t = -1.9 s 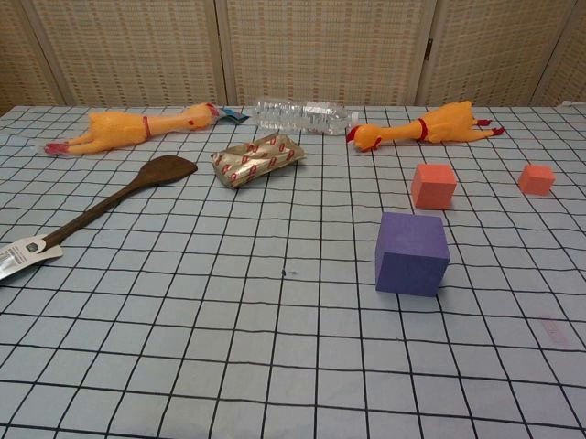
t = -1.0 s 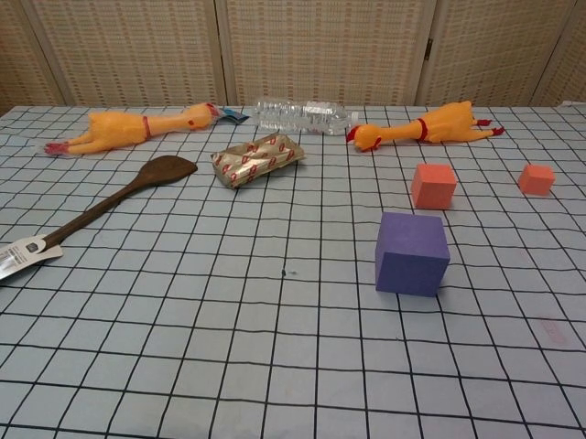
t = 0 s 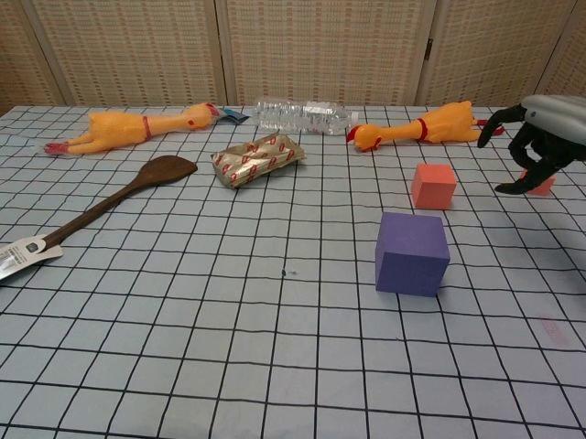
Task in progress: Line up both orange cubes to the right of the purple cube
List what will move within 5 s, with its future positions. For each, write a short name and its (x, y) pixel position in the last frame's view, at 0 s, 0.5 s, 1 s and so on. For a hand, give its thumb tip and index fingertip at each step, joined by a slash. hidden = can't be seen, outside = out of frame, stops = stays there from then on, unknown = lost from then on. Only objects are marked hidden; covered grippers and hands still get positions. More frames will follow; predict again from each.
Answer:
larger orange cube: (433, 187) (433, 187) (433, 187) (434, 185) (445, 173) (480, 198) (464, 233) (453, 247) (454, 255) (451, 263) (449, 263)
purple cube: (412, 253) (412, 253) (412, 253) (412, 253) (412, 253) (412, 253) (408, 256) (403, 258) (401, 260) stops
robot hand: (496, 188)/(480, 145) (460, 193)/(450, 151) (447, 198)/(440, 160) (441, 200)/(438, 164) (449, 189)/(449, 152) (486, 217)/(481, 173) (467, 252)/(462, 208) (456, 265)/(451, 221) (455, 275)/(451, 229) (451, 283)/(448, 237) (450, 284)/(445, 237)

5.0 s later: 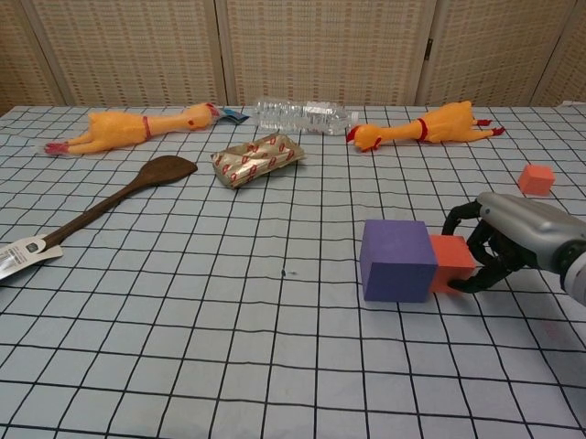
smaller orange cube: (537, 179) (537, 179) (537, 179) (537, 179) (537, 179) (537, 179) (536, 181) (537, 185) (526, 190) (496, 195) (496, 222)
robot hand: (450, 284)/(445, 237) (483, 267)/(464, 195) (506, 211)/(495, 160) (514, 193)/(508, 149) (530, 179)/(530, 143) (540, 184)/(541, 155) (533, 193)/(536, 166) (531, 199)/(535, 171) (519, 203)/(525, 175) (488, 208)/(493, 178) (489, 236)/(492, 204)

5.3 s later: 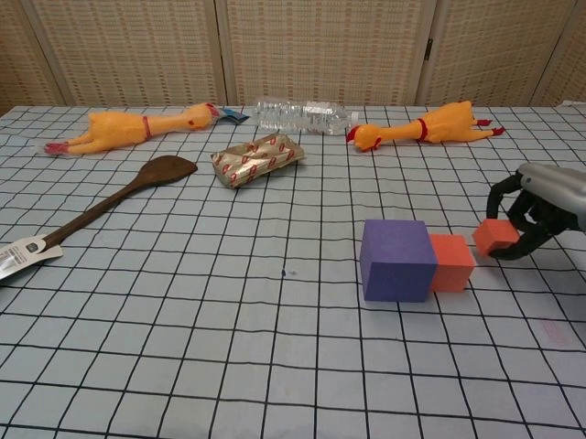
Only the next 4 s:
smaller orange cube: (496, 238) (480, 257) (475, 261) (476, 261) (479, 261) (479, 261) (478, 261) (474, 264) (468, 264)
robot hand: (490, 253)/(492, 219) (472, 273)/(472, 238) (468, 279)/(469, 241) (469, 279)/(470, 241) (479, 280)/(461, 221) (505, 262)/(494, 233) (509, 250)/(494, 248) (504, 256)/(490, 255) (499, 261)/(485, 259)

